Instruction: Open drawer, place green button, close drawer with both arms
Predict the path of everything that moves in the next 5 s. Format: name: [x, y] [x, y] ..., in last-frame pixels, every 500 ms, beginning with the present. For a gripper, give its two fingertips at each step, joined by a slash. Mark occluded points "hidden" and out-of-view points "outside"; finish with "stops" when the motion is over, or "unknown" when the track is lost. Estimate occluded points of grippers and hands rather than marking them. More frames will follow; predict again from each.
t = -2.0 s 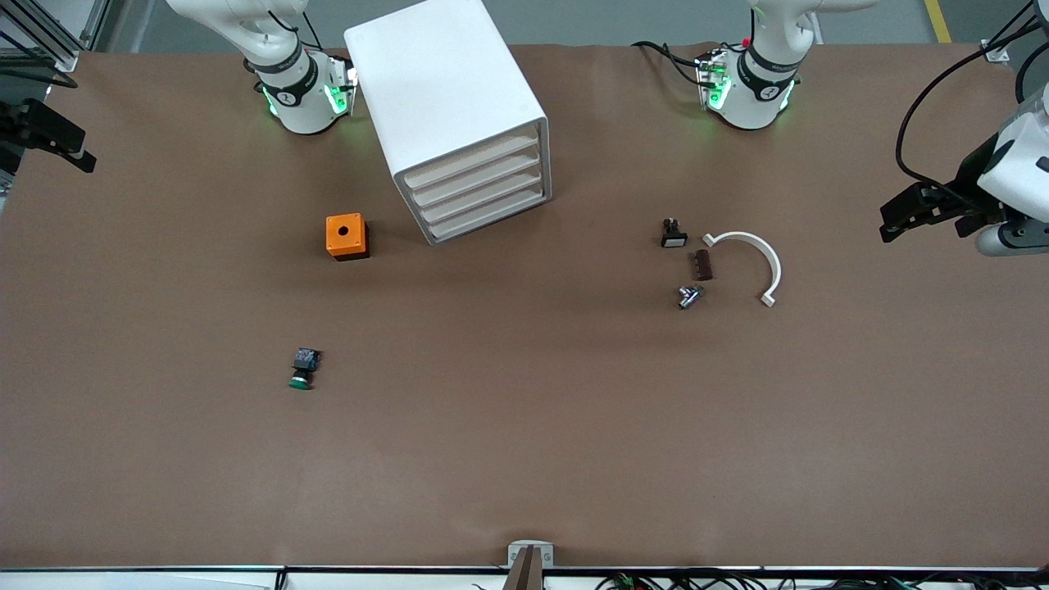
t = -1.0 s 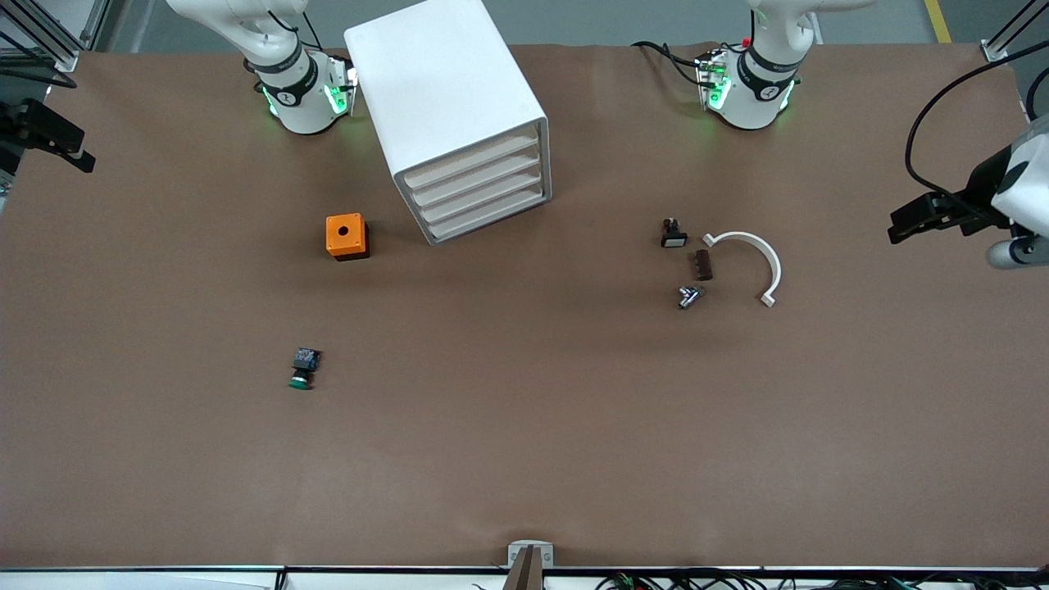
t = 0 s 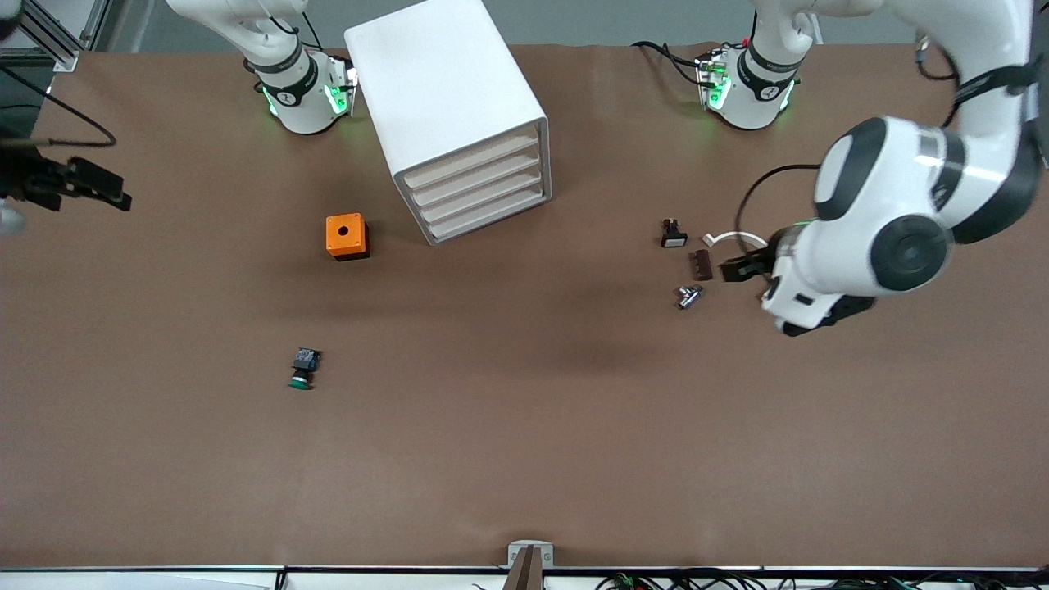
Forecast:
green push button: [303, 369] [303, 369] [303, 369] [303, 369] [303, 369] [303, 369] [303, 369] [303, 369] [303, 369] [310, 368] [351, 339]
white drawer: [467, 170] [467, 170] [467, 170] [467, 170] [467, 170] [467, 170] [467, 170] [467, 170] [468, 173] [476, 191] [481, 203]
robot's left gripper: [732, 264]/[783, 244] [631, 266]/[665, 229] [580, 256]/[595, 215] [551, 234]/[556, 201] [537, 216]/[540, 196] [525, 204]/[525, 185] [512, 186]/[513, 171] [508, 172]/[508, 169] [510, 179]/[510, 176] [523, 213]/[523, 210] [528, 234]/[528, 229]
robot's right gripper: [62, 204]/[127, 204] [126, 269]/[185, 270] [199, 318]/[252, 325] [239, 359]/[285, 370] [260, 364]/[302, 377] [272, 358]/[312, 372] [279, 354]/[318, 368] [291, 354]/[322, 365] [301, 355]/[318, 361] [304, 355]/[321, 361] [345, 331]/[362, 341]

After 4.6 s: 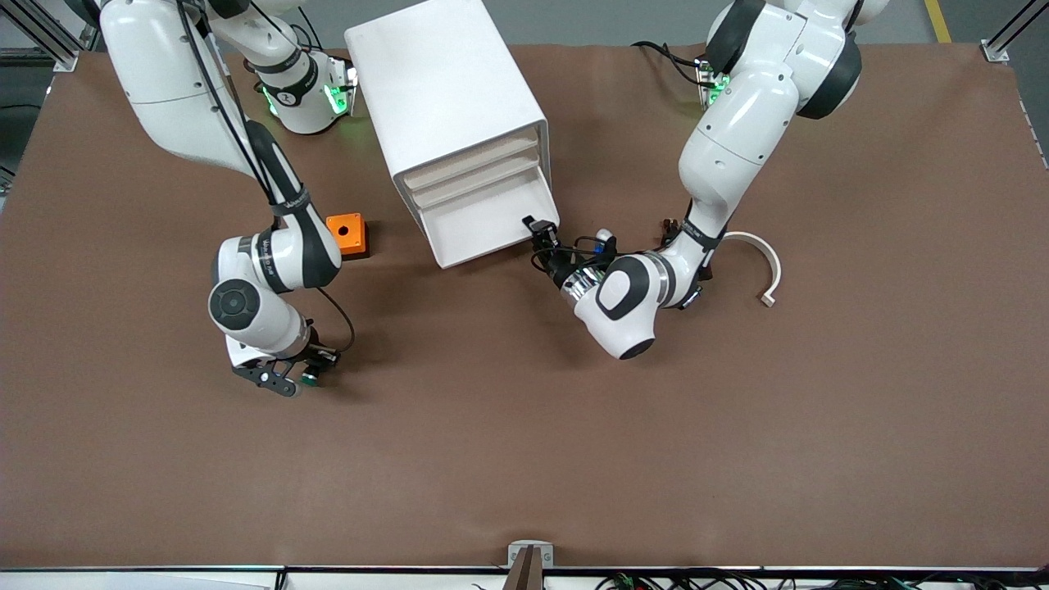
green push button: [313, 367] [367, 327] [421, 286] [473, 247] [492, 242] [505, 236] [508, 232] [508, 231] [508, 231] [508, 231] hidden
white drawer: [479, 198] [482, 205] [485, 213] stops
robot's left gripper: [525, 221]/[525, 218] [530, 238]/[529, 233] [532, 250]/[531, 243] [532, 279]/[533, 248] [527, 291]/[542, 251] [541, 306]/[567, 267] [558, 340]/[589, 307] [545, 351]/[582, 325] [523, 332]/[562, 310] [505, 313]/[544, 294] [492, 281]/[532, 266]
robot's right gripper: [312, 352]/[329, 360] [367, 316]/[383, 326] [440, 258]/[455, 271] [477, 236]/[490, 250] [491, 229]/[502, 245] [513, 220]/[522, 235] [509, 214]/[524, 238] [465, 219]/[498, 250] [375, 229]/[421, 253] [270, 215]/[326, 231] [127, 212]/[188, 217]

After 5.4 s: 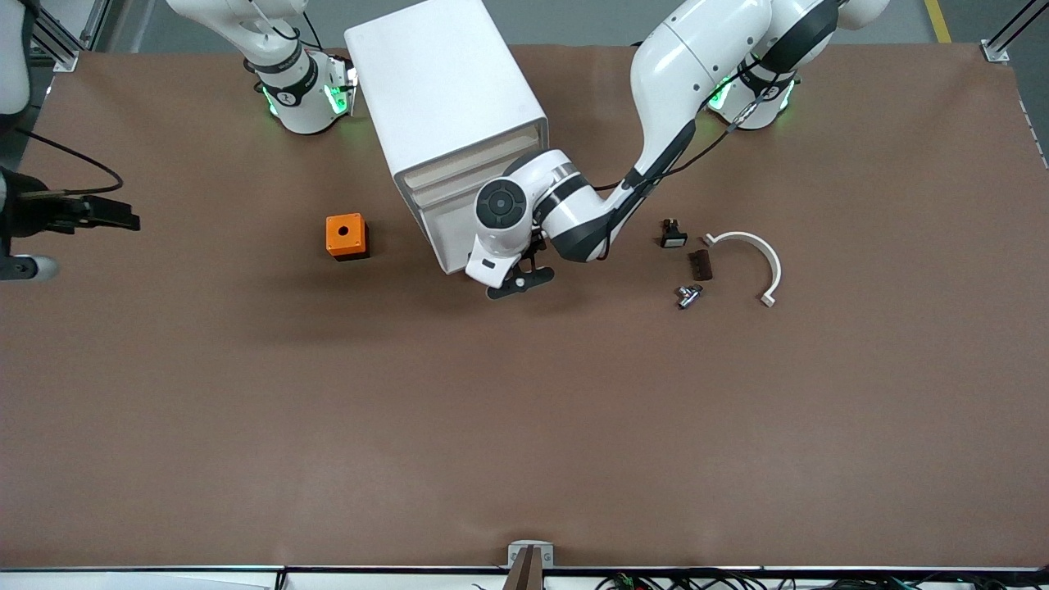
white drawer: [482, 203] [477, 192] [470, 177] stops
robot's left gripper: [487, 266]/[527, 252] [479, 253]/[520, 240] [469, 236]/[508, 222] [460, 222]/[499, 207] [455, 212]/[493, 195] [454, 209]/[492, 192] [468, 253]/[509, 231] [620, 246]/[667, 216] [830, 255]/[885, 228] [951, 242]/[1015, 227] [961, 238]/[1029, 228]
robot's right gripper: [74, 226]/[135, 223] [60, 235]/[122, 230] [21, 237]/[96, 229] [38, 211]/[108, 202] [37, 191]/[106, 182] [38, 180]/[107, 172] stops

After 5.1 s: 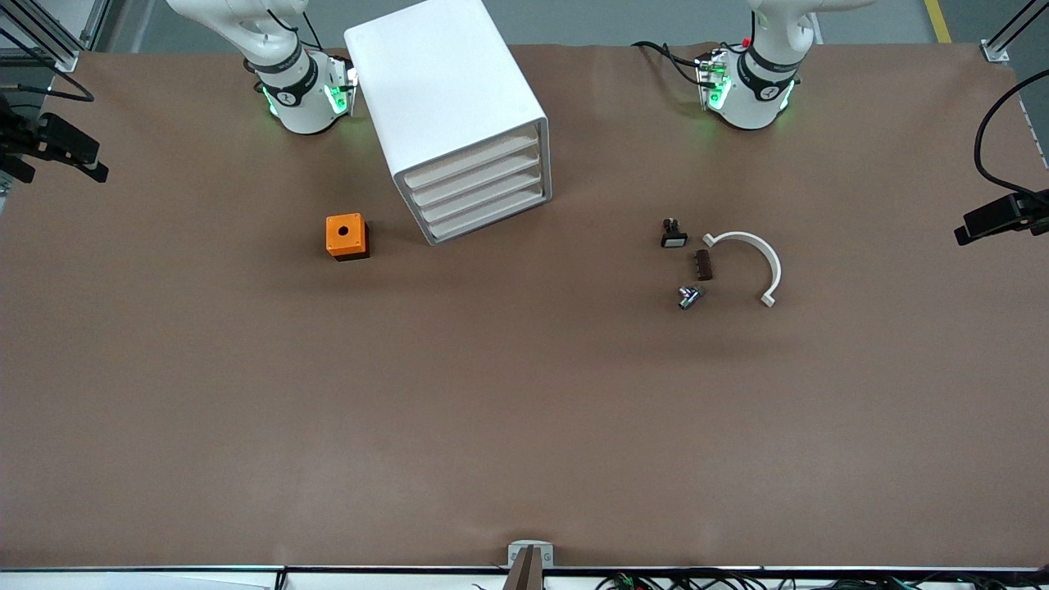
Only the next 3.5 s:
robot's left gripper: [961, 238]/[1029, 228] [966, 219]/[1036, 209] [952, 217]/[1022, 209] [941, 219]/[1010, 212] [933, 228]/[1001, 221] [923, 254]/[991, 249] [898, 266]/[966, 264] [905, 267]/[973, 264]

